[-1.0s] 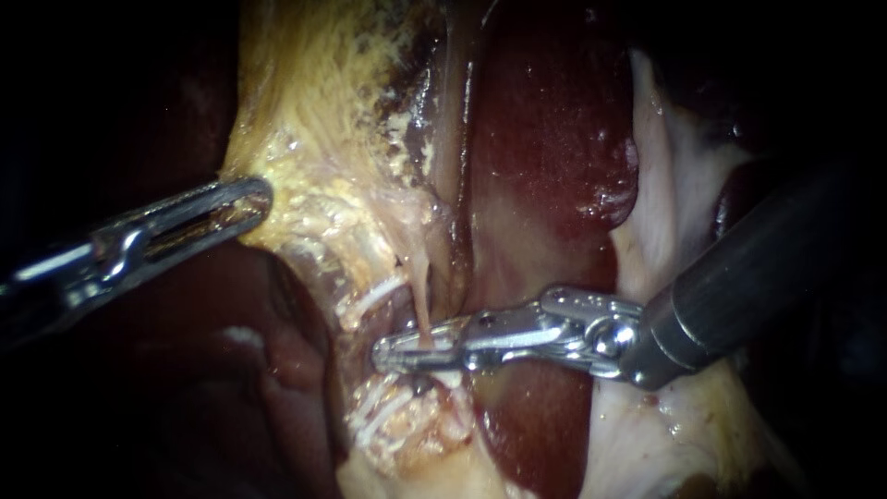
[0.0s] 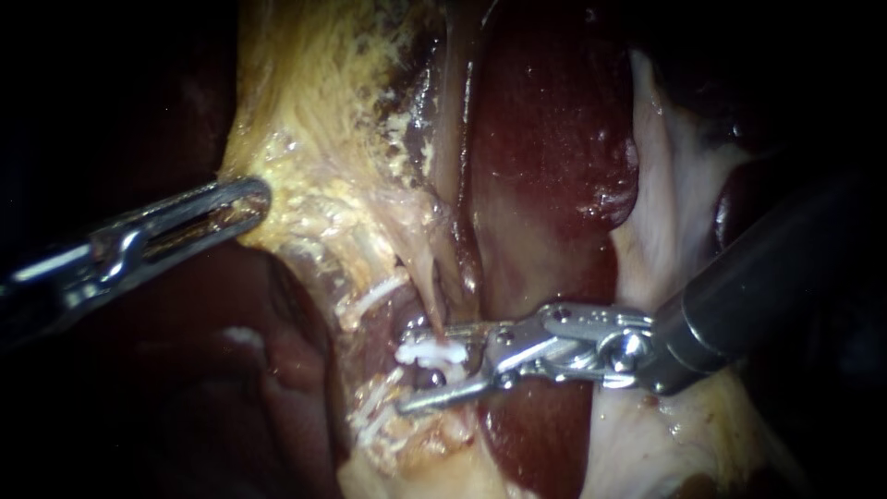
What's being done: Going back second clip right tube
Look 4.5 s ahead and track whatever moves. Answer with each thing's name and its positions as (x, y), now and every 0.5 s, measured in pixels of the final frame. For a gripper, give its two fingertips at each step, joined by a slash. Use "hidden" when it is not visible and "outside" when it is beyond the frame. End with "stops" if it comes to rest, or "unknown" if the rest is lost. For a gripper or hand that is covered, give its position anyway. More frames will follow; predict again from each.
white surgical clip: (430, 352) (432, 339) (434, 326) (429, 321) (417, 336) (426, 341) (425, 343) (425, 345) (438, 346) (450, 346)
yellowish gallbladder with tubes: (352, 159) (352, 158) (352, 156) (352, 156) (351, 158) (352, 158) (352, 158) (353, 159) (381, 161) (409, 162)
left gripper: (268, 191)/(265, 205) (269, 192)/(266, 206) (269, 192)/(267, 206) (271, 193)/(268, 207) (272, 194)/(269, 208) (270, 194)/(267, 207) (270, 193)/(267, 207) (272, 195)/(269, 209) (326, 196)/(324, 210) (380, 197)/(379, 210)
right gripper: (409, 333)/(399, 408) (411, 318)/(402, 391) (413, 303)/(404, 374) (405, 295)/(395, 363) (401, 298)/(385, 370) (454, 285)/(450, 368) (494, 267)/(502, 356) (521, 233)/(531, 330) stops

